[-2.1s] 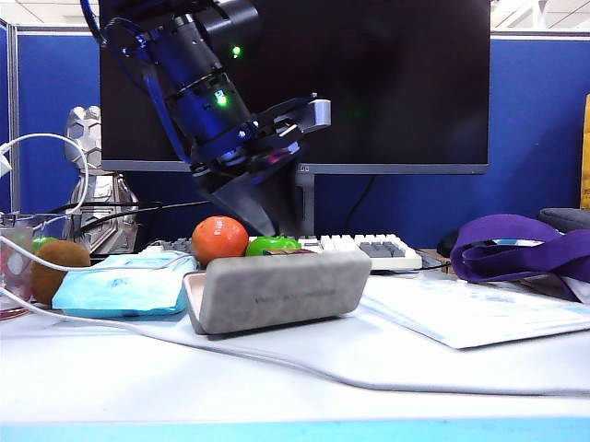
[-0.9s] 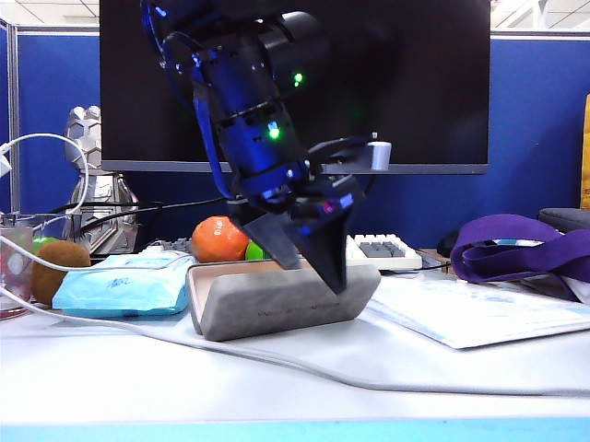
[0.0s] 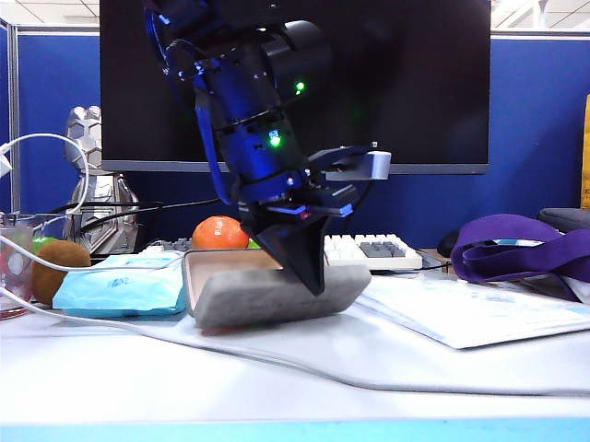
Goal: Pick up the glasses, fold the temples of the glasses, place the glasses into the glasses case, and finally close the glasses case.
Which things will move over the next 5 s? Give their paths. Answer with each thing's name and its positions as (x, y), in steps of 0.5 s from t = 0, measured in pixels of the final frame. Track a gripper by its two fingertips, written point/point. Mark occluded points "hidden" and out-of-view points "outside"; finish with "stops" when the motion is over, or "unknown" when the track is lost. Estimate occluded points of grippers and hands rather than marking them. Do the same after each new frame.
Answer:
gray glasses case: (275, 289) (318, 211) (316, 203) (336, 222) (359, 250) (365, 267) (376, 285) (376, 285) (376, 285) (372, 267) (379, 252)
robot's left gripper: (317, 292)/(320, 293) (372, 193)/(376, 191) (387, 172)/(392, 169) (374, 166)/(378, 162) (379, 223)/(383, 220) (368, 231)/(385, 218) (377, 162)/(400, 154) (386, 198)/(389, 221) (403, 222)/(406, 249) (405, 249)/(406, 257) (387, 242)/(387, 243)

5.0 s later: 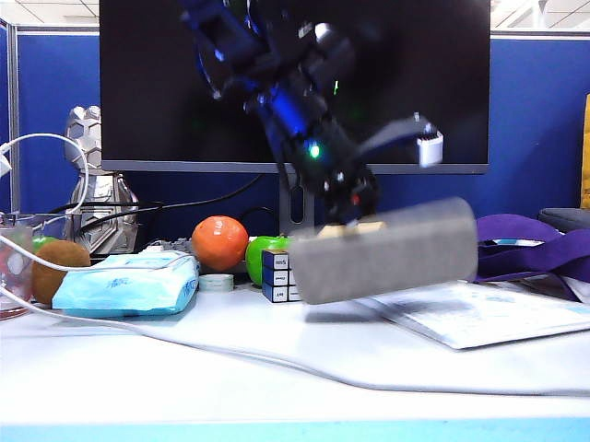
gray glasses case: (383, 252) (333, 250) (309, 257) (301, 279) (301, 287) (301, 288) (301, 288) (302, 289) (305, 286) stops
black-framed glasses: hidden hidden hidden hidden (398, 5) (365, 38) (344, 145) (322, 224) (321, 257) (317, 279) (307, 283)
robot's left gripper: (390, 247)/(390, 248) (331, 235)/(331, 236) (291, 238)/(291, 238) (297, 251)/(301, 261) (298, 194)/(308, 206) (227, 156)/(232, 158) (191, 163)/(193, 163) (197, 161)/(199, 161) (199, 160)/(201, 160) (203, 159)/(205, 160) (210, 160)/(212, 160)
robot's right gripper: outside outside outside outside outside (377, 26)/(379, 29) (350, 142)/(352, 143) (322, 221)/(324, 221) (321, 253)/(322, 253) (312, 274)/(313, 274) (308, 282)/(309, 280)

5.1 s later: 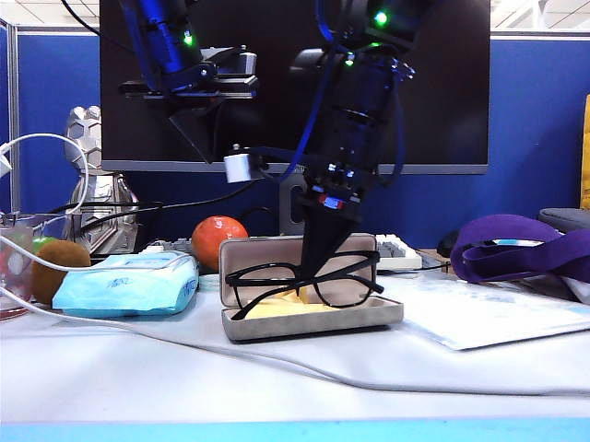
black-framed glasses: (304, 284) (298, 271) (294, 274) (293, 281) (299, 275) (305, 269) (301, 283) (300, 291) stops
robot's left gripper: (211, 160)/(213, 160) (211, 160)/(213, 160) (214, 161)/(216, 161) (214, 161)/(216, 161) (214, 161)/(216, 161) (216, 161)/(218, 161) (216, 161)/(218, 161) (216, 161)/(218, 161) (229, 174)/(231, 174) (255, 239)/(256, 239) (272, 263)/(273, 263)
robot's right gripper: (303, 281)/(304, 280) (297, 261)/(298, 260) (290, 259)/(291, 257) (295, 288)/(295, 286) (307, 273)/(307, 271) (306, 268)/(306, 265) (295, 276)/(295, 274) (292, 261)/(297, 245) (330, 221)/(333, 219) (362, 211)/(363, 211) (367, 207)/(368, 207)

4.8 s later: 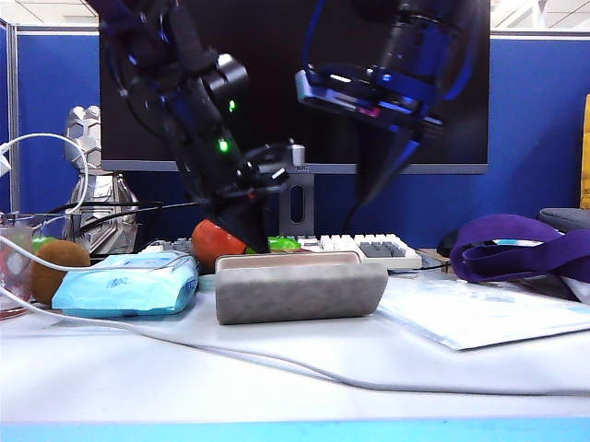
gray glasses case: (300, 287) (301, 287) (304, 288) (307, 290) (308, 290) (309, 290) (309, 290) (311, 295) stops
black-framed glasses: (301, 295) (301, 295) (305, 296) (309, 297) (310, 298) (311, 298) (311, 299) (312, 306) stops
robot's left gripper: (268, 254)/(269, 254) (275, 272)/(276, 272) (279, 280)/(279, 280) (292, 267)/(292, 266) (294, 254)/(295, 254) (295, 252)/(296, 252) (296, 249)/(296, 249) (295, 247)/(296, 247) (275, 265)/(275, 265) (255, 270)/(255, 269) (262, 265)/(263, 265)
robot's right gripper: (360, 202)/(361, 202) (361, 207)/(362, 207) (360, 207)/(361, 207) (364, 221)/(365, 221) (336, 284)/(336, 284) (325, 282)/(326, 282) (314, 272)/(315, 272) (333, 259)/(334, 259) (313, 231)/(314, 232) (315, 280)/(316, 280) (319, 305)/(320, 305)

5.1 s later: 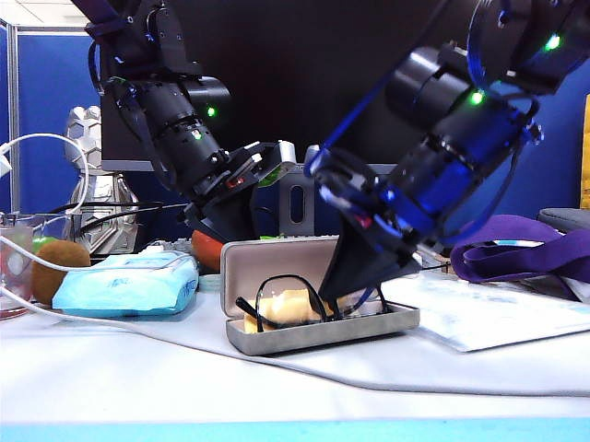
black-framed glasses: (313, 304) (312, 303) (313, 300) (313, 300) (313, 299) (318, 303) (326, 309) (327, 313) (325, 313) (320, 314) (312, 314)
robot's left gripper: (263, 264)/(263, 264) (265, 263)/(266, 262) (265, 262)/(266, 262) (266, 262)/(266, 262) (266, 262)/(266, 262) (269, 260)/(270, 260) (269, 260)/(270, 260) (271, 260)/(272, 260) (280, 259)/(280, 259) (286, 258)/(287, 258) (294, 257)/(294, 257)
robot's right gripper: (320, 300)/(321, 301) (323, 285)/(324, 285) (330, 244)/(331, 245) (338, 276)/(339, 276) (332, 271)/(333, 271) (325, 289)/(326, 289) (329, 230)/(330, 230) (318, 251)/(331, 256) (324, 298)/(325, 298) (319, 317)/(320, 317) (311, 318)/(311, 318)

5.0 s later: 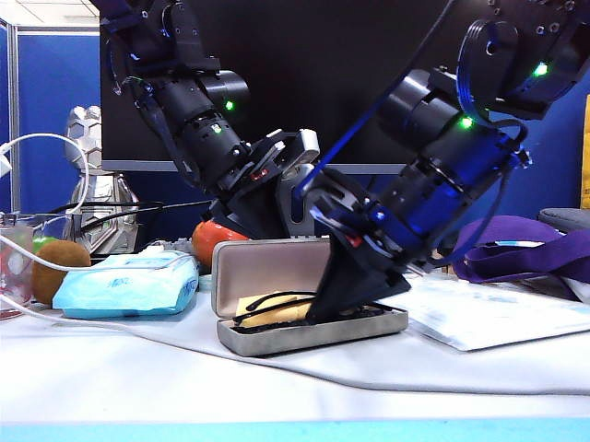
black-framed glasses: (312, 314) (312, 314) (312, 314) (312, 314) (310, 314) (305, 313) (306, 312) (306, 312) (304, 312) (300, 312) (295, 309)
robot's left gripper: (294, 257)/(294, 257) (294, 257)/(294, 257) (294, 257)/(294, 257) (294, 257)/(294, 257) (294, 257)/(294, 257) (294, 257)/(294, 257) (294, 257)/(294, 257) (294, 257)/(294, 257) (293, 258)/(293, 258) (299, 252)/(300, 252) (308, 249)/(309, 249)
robot's right gripper: (310, 317)/(311, 317) (302, 318)/(303, 319) (305, 273)/(305, 274) (299, 300)/(300, 301) (290, 323)/(291, 324) (281, 332)/(282, 332) (283, 333)/(284, 333) (325, 297)/(326, 297) (385, 319)/(386, 320) (360, 337)/(361, 338) (354, 335)/(355, 336)

